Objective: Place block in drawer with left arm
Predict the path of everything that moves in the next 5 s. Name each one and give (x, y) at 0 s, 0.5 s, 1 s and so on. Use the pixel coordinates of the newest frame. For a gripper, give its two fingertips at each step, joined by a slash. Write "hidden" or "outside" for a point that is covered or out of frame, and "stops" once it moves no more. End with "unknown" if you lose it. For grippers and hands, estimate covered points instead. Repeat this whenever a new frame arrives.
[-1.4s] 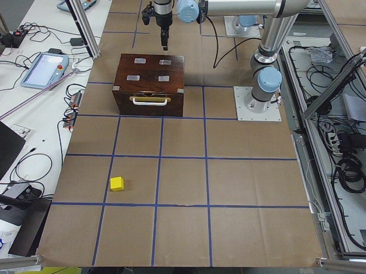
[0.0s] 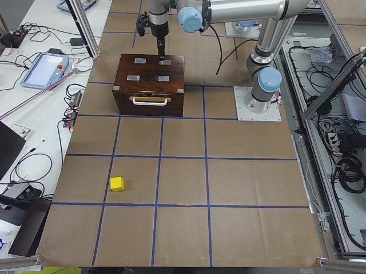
robot's left gripper: (163, 58)/(163, 46) (155, 79)/(153, 64) (153, 100)/(153, 82) (152, 102)/(154, 85) (151, 108)/(153, 91) (151, 114)/(152, 97) (150, 116)/(151, 100) (148, 119)/(150, 103) (147, 120)/(149, 104) (146, 123)/(147, 106) (146, 128)/(147, 112)

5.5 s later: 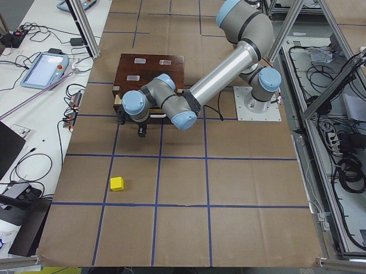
wooden drawer with white handle: (149, 98) (148, 101) (148, 105) (148, 108) (148, 110) stops
robot's left gripper: (145, 132)/(147, 115) (145, 136)/(147, 119) (146, 140)/(148, 123) (145, 144)/(147, 127) (145, 149)/(147, 132) (144, 152)/(147, 134) (134, 158)/(138, 139) (118, 171)/(123, 152) (110, 182)/(115, 163) (113, 190)/(117, 171) (117, 192)/(120, 174)

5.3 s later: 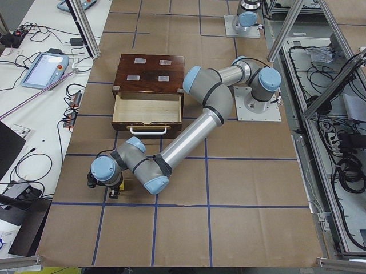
yellow block: (117, 184) (117, 183) (120, 178) (132, 162) (145, 146) (147, 133) (145, 120) (144, 107) (145, 106) (146, 109) (148, 111)
robot's left gripper: (118, 192)/(120, 176) (118, 190)/(119, 180) (122, 181)/(123, 170) (136, 165)/(137, 153) (153, 142)/(152, 131) (149, 115)/(148, 106) (148, 109)/(148, 100) (146, 110)/(146, 101) (144, 110)/(144, 95) (147, 101)/(146, 85) (156, 77)/(153, 62)

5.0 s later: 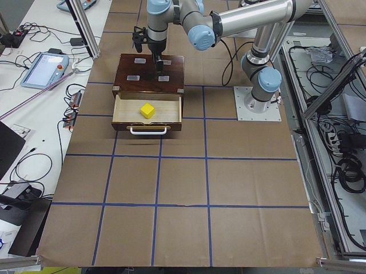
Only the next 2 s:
robot's left gripper: (156, 77)/(153, 63) (164, 62)/(160, 48) (169, 50)/(166, 38) (171, 50)/(169, 38) (173, 49)/(174, 38)

